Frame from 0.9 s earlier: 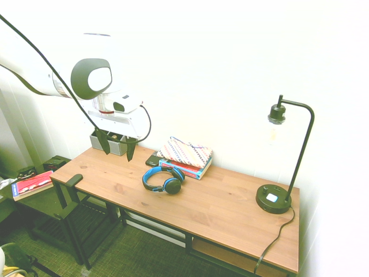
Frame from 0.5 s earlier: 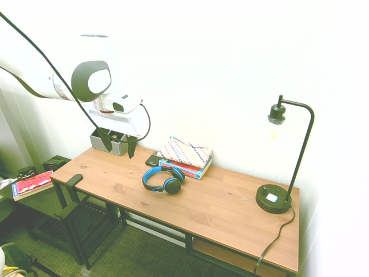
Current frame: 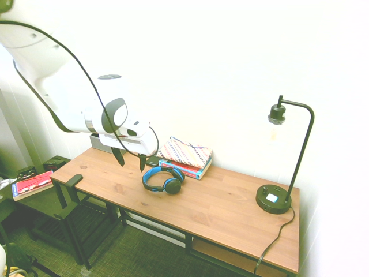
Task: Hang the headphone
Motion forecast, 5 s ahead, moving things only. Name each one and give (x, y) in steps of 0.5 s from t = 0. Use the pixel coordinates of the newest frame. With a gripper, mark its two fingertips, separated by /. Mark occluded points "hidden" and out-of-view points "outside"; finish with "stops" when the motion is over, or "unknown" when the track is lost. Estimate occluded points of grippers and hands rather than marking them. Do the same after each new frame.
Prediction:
black and blue headphones: (164, 180) (164, 180) (164, 180) (164, 181) (165, 179) (138, 170) (90, 176) (53, 195) (62, 205) (70, 215) (70, 218)
gripper: (142, 169)/(124, 164) (150, 176)/(133, 171) (149, 180)/(138, 176) (147, 180)/(142, 178) (146, 175)/(146, 175) (128, 158)/(128, 158) (56, 160)/(56, 160) (27, 195)/(27, 195) (41, 208)/(40, 207) (53, 209)/(52, 209) (52, 211)/(52, 210)

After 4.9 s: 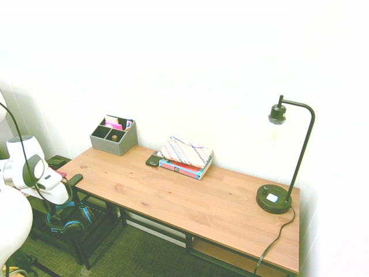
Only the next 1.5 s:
gripper: (52, 211)/(52, 210) (51, 208)/(48, 207) (67, 189)/(56, 185) (102, 167)/(83, 161)

